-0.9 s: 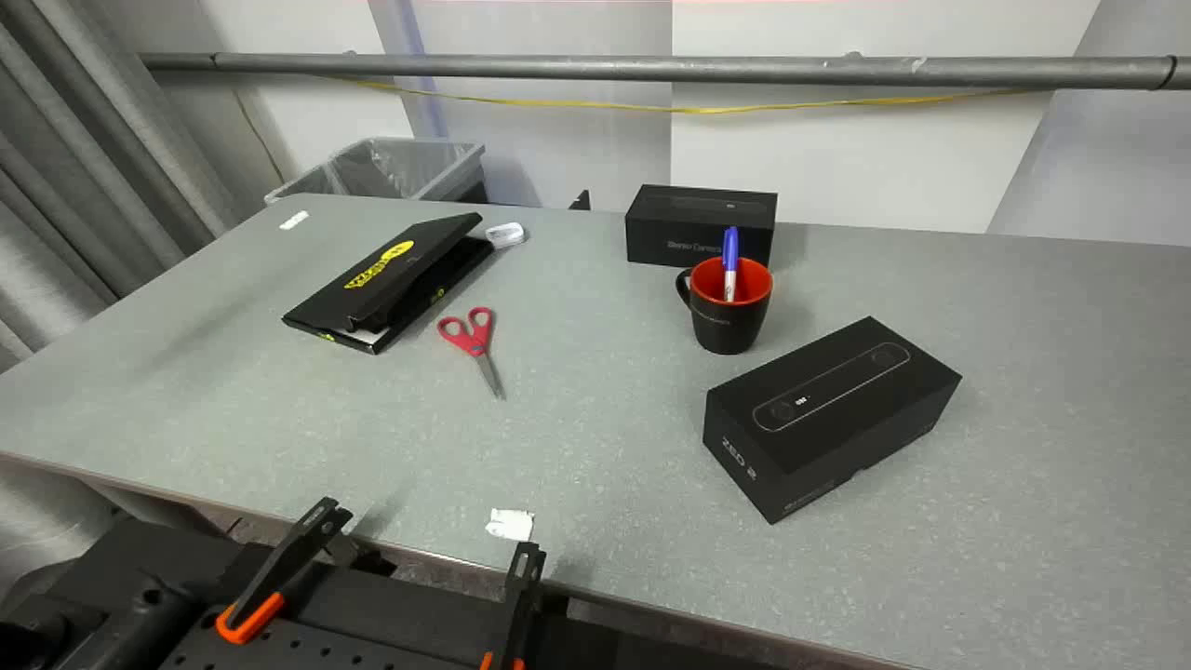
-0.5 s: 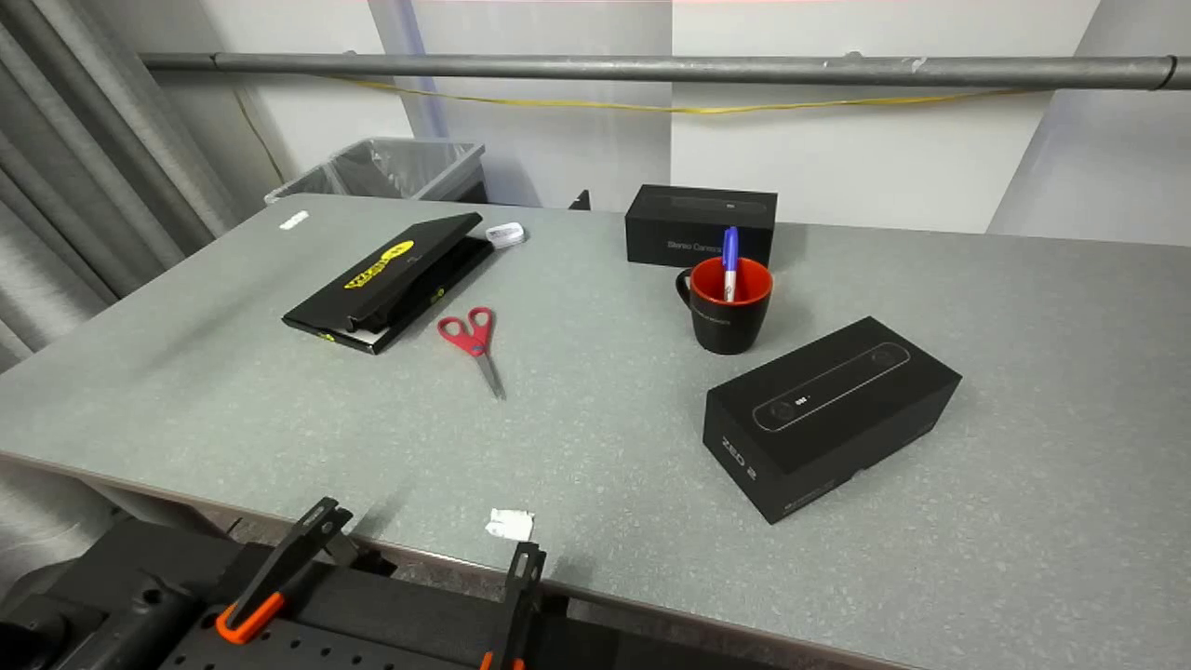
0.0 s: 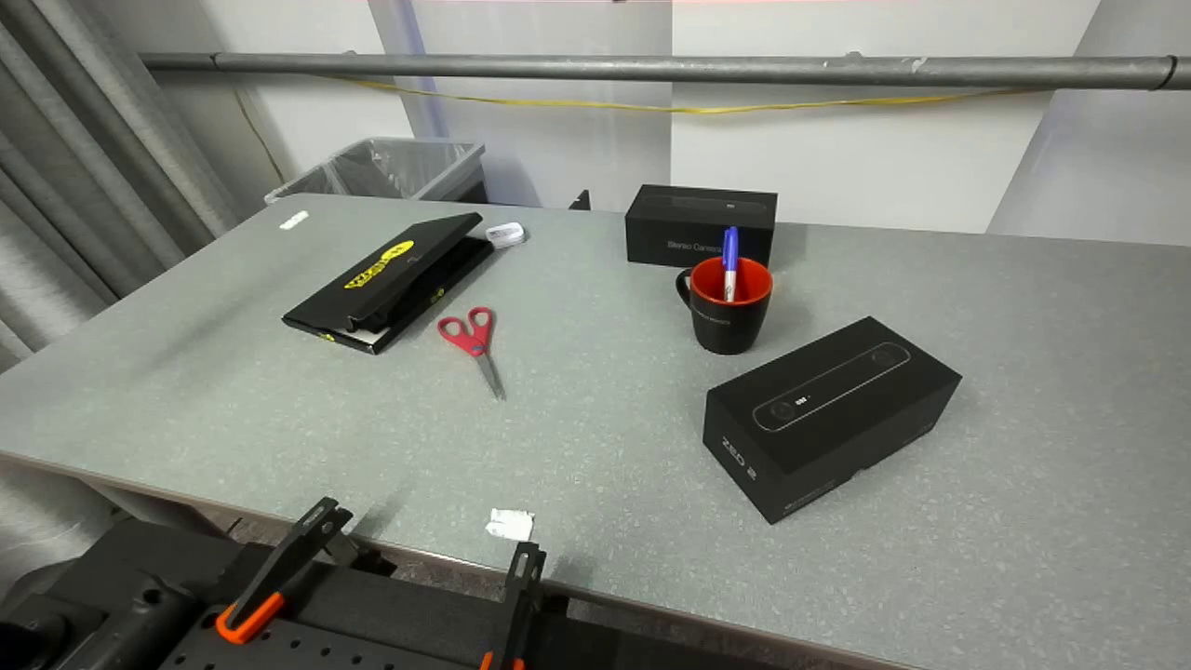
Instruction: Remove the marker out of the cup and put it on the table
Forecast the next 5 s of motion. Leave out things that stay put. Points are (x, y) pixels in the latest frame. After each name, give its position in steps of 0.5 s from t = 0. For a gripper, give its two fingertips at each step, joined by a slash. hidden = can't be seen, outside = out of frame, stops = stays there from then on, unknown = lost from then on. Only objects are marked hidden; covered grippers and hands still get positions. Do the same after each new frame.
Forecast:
white marker with blue cap: (729, 283) (729, 283) (729, 283) (729, 283) (729, 283) (729, 283) (729, 283) (729, 283) (729, 283) (734, 266) (714, 214)
gripper: outside (837, 78)/(698, 87) (837, 76)/(701, 86) (769, 166)/(667, 170) (763, 207)/(681, 209) (762, 215)/(680, 217) (771, 239)/(691, 239) (774, 248)/(703, 247) (750, 255)/(724, 254) (751, 243)/(737, 242) (752, 150)/(736, 151)

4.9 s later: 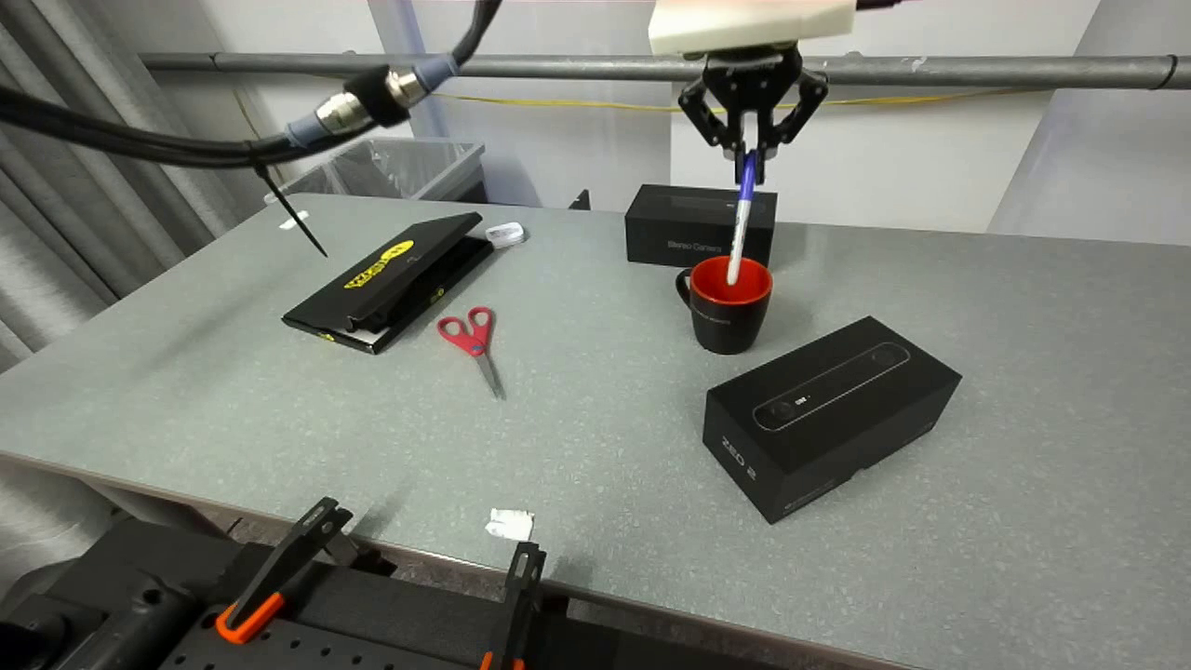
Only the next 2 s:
white marker with blue cap: (742, 216) (634, 211) (602, 302) (591, 372) (607, 383)
gripper: (762, 178)/(746, 179) (653, 163)/(637, 165) (589, 292)/(575, 296) (595, 335)/(582, 340) (615, 328)/(580, 340)

